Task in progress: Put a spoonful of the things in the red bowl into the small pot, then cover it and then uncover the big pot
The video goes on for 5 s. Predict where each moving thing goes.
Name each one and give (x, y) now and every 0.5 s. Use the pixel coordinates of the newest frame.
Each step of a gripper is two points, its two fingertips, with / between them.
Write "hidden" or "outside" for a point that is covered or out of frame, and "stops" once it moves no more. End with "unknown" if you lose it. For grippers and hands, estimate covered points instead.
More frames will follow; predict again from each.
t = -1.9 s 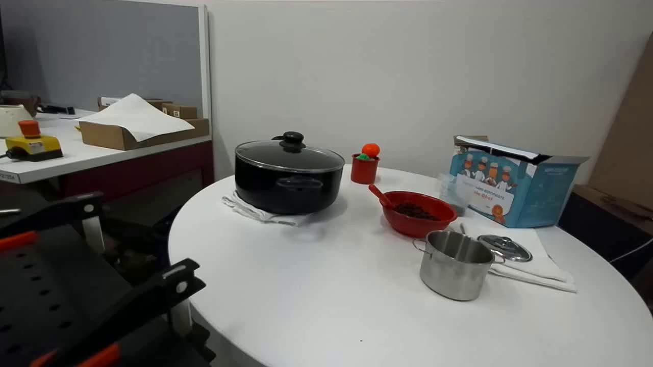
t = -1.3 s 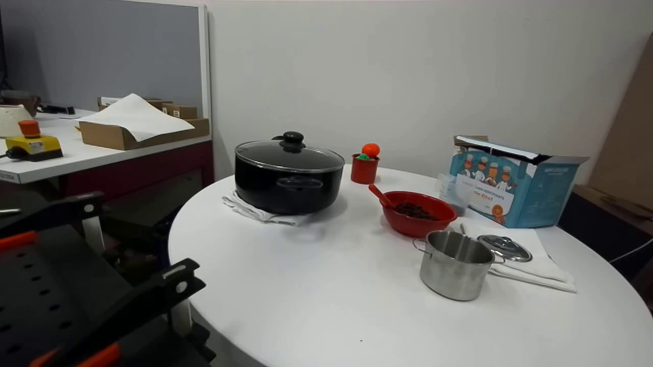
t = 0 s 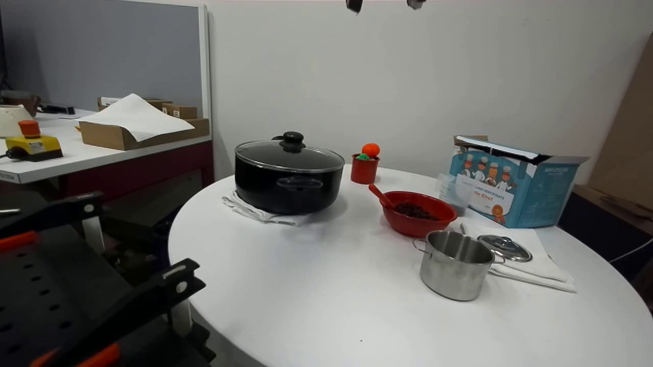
gripper: (415, 10)/(358, 15) (404, 102)/(358, 95) (403, 139)/(364, 128) (396, 164)/(362, 149) (392, 189)/(362, 173) (389, 202)/(361, 184) (385, 201)/(362, 185) (373, 197)/(365, 191) (372, 196)/(366, 192) (374, 197)/(369, 193) (374, 204)/(367, 200)

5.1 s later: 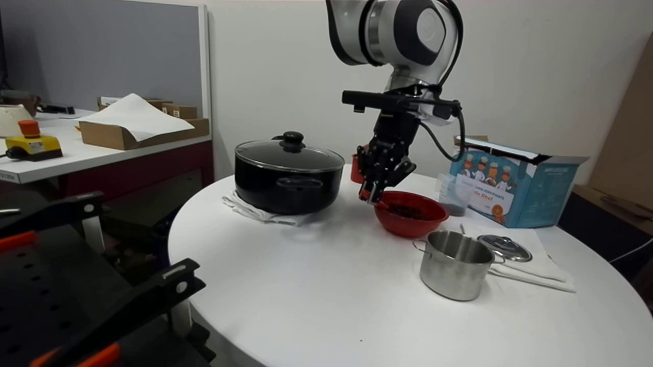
red-handled spoon: (386, 206) (378, 203) (384, 196) (392, 193) (394, 182) (398, 173) (414, 168) (423, 175) (425, 191) (424, 206) (416, 215)
gripper: (372, 205)/(365, 202) (363, 200)/(356, 198) (372, 192)/(364, 190) (381, 191)/(372, 190) (382, 176)/(373, 176) (383, 165)/(372, 165) (393, 159)/(381, 158) (401, 167)/(389, 165) (403, 183)/(391, 181) (404, 196)/(392, 193) (396, 201)/(385, 197)

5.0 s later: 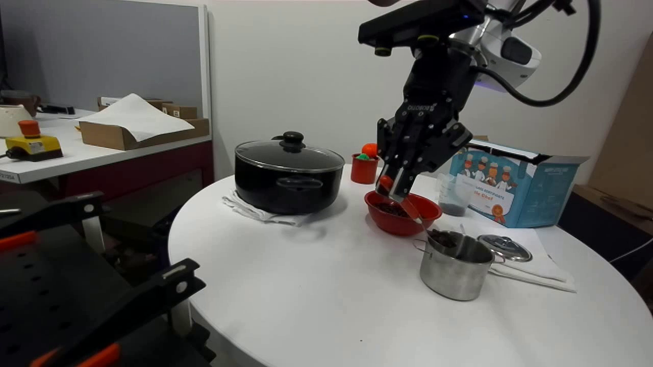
red-handled spoon: (416, 215) (419, 212) (415, 209) (408, 191) (421, 164) (384, 151) (363, 161) (374, 186) (384, 201) (393, 206) (393, 209)
small steel pot: (456, 265) (456, 265) (452, 262) (444, 258) stops
gripper: (396, 201)/(385, 197) (402, 194)/(393, 189) (402, 185)/(393, 179) (397, 166)/(389, 159) (424, 152)/(415, 147) (371, 125)/(362, 121) (356, 149)/(346, 146) (370, 176)/(360, 174) (380, 198)/(370, 196) (390, 204)/(381, 202) (394, 216)/(372, 211)

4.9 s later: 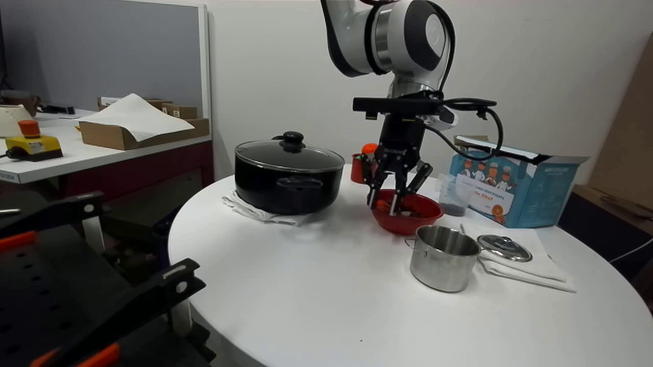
small steel lid: (504, 248) (504, 248) (504, 248) (504, 248) (504, 248) (504, 248) (504, 248) (503, 247) (498, 244) (494, 235) (493, 221)
gripper: (393, 215)/(374, 211) (414, 195)/(373, 186) (506, 141)/(449, 138) (574, 151)/(508, 148) (561, 194)/(504, 182) (555, 209)/(505, 193) (524, 233)/(483, 214) (517, 240)/(479, 222) (509, 241)/(489, 231) (503, 233)/(495, 229) (502, 219)/(494, 215)

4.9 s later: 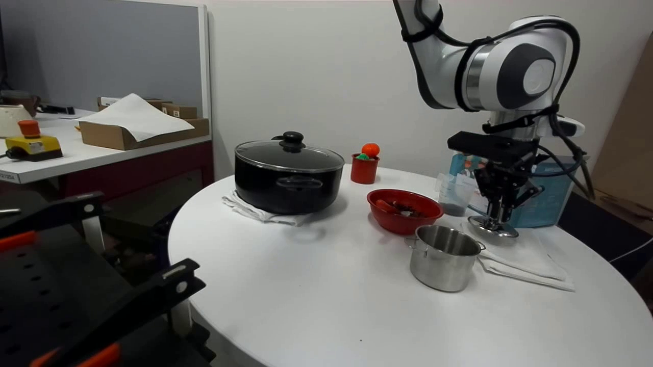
small steel lid: (493, 226) (494, 208) (490, 189) (448, 204) (436, 212) (451, 203) (455, 214) (455, 225) (454, 234) stops
gripper: (502, 223)/(494, 220) (503, 205)/(495, 202) (502, 186)/(491, 183) (459, 198)/(448, 195) (447, 205)/(436, 202) (460, 195)/(449, 192) (465, 208)/(455, 205) (463, 219)/(453, 216) (462, 227)/(452, 224) (458, 231)/(448, 228) (457, 230)/(447, 227)

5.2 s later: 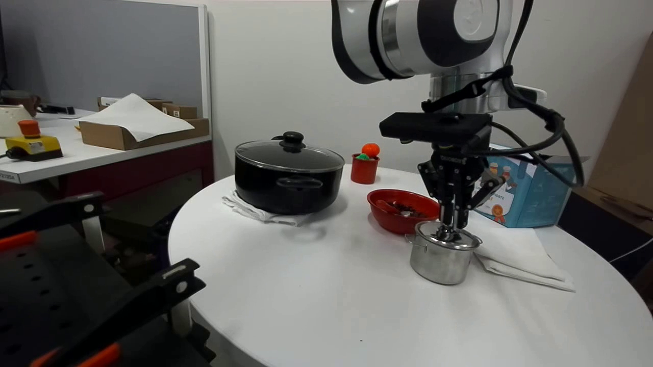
gripper: (456, 229)/(447, 225) (453, 226)/(444, 222) (454, 227)/(435, 217) (466, 231)/(423, 208) (475, 187)/(424, 167) (436, 126)/(380, 115) (364, 98)/(308, 92) (304, 59)/(253, 57) (307, 98)/(263, 95) (327, 138)/(291, 133) (324, 149)/(292, 143)

